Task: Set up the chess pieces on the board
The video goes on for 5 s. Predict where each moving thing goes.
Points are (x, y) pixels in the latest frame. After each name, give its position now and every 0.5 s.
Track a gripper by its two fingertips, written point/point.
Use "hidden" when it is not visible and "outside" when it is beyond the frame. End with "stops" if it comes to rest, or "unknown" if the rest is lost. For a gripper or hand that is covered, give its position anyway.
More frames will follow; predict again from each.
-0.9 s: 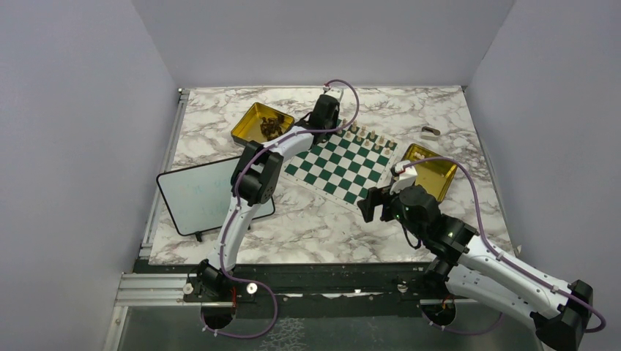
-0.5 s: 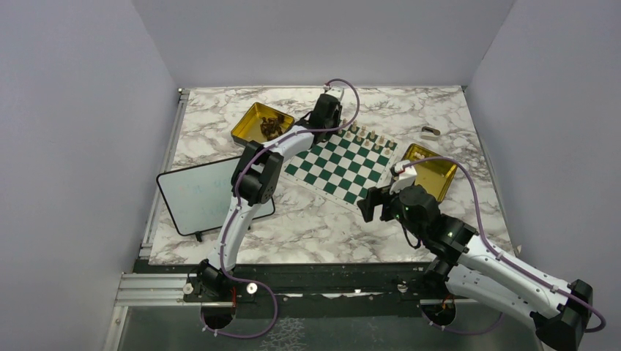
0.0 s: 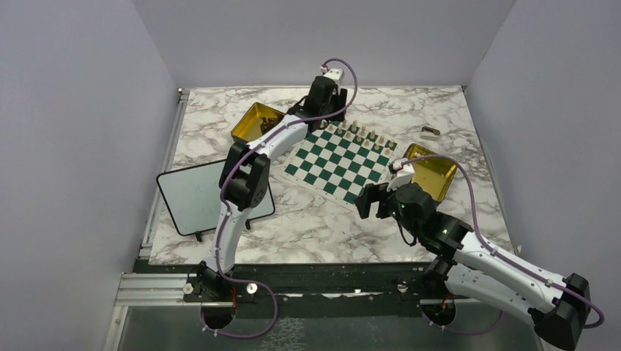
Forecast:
robot's left gripper: (329, 108)/(342, 110) (304, 105)/(329, 106) (279, 146)/(305, 153) (280, 159)/(304, 169) (278, 158)/(302, 169) stops
robot's right gripper: (355, 198)/(381, 192) (347, 192)/(373, 190) (353, 165)/(381, 166) (407, 151)/(434, 161) (416, 157)/(431, 165) (415, 153)/(429, 160) (417, 149)/(431, 156) (414, 152)/(429, 156) (414, 154)/(427, 158) stops

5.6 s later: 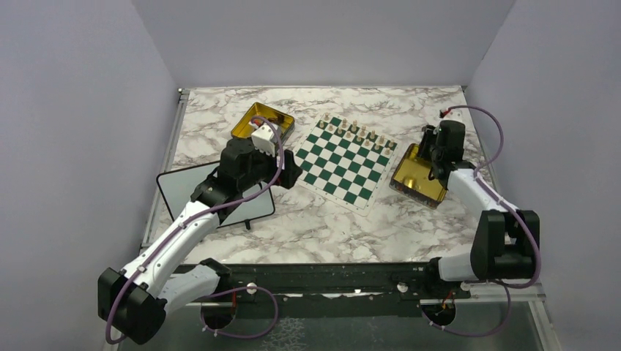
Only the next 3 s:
light wooden chess piece: hidden (372, 143) (340, 156) (341, 158) (343, 158) (343, 157) hidden
robot's left gripper: (278, 160)/(302, 169) (299, 150)/(316, 156) (321, 149)/(331, 151) (330, 153)/(338, 154) (335, 157)/(338, 157) (337, 157)/(339, 156) (338, 162)/(339, 162)
robot's right gripper: (420, 145)/(431, 147) (374, 143)/(383, 138) (336, 161)/(343, 151) (333, 162)/(340, 152) (332, 162)/(338, 152) (331, 162)/(338, 152) (328, 168)/(340, 152)

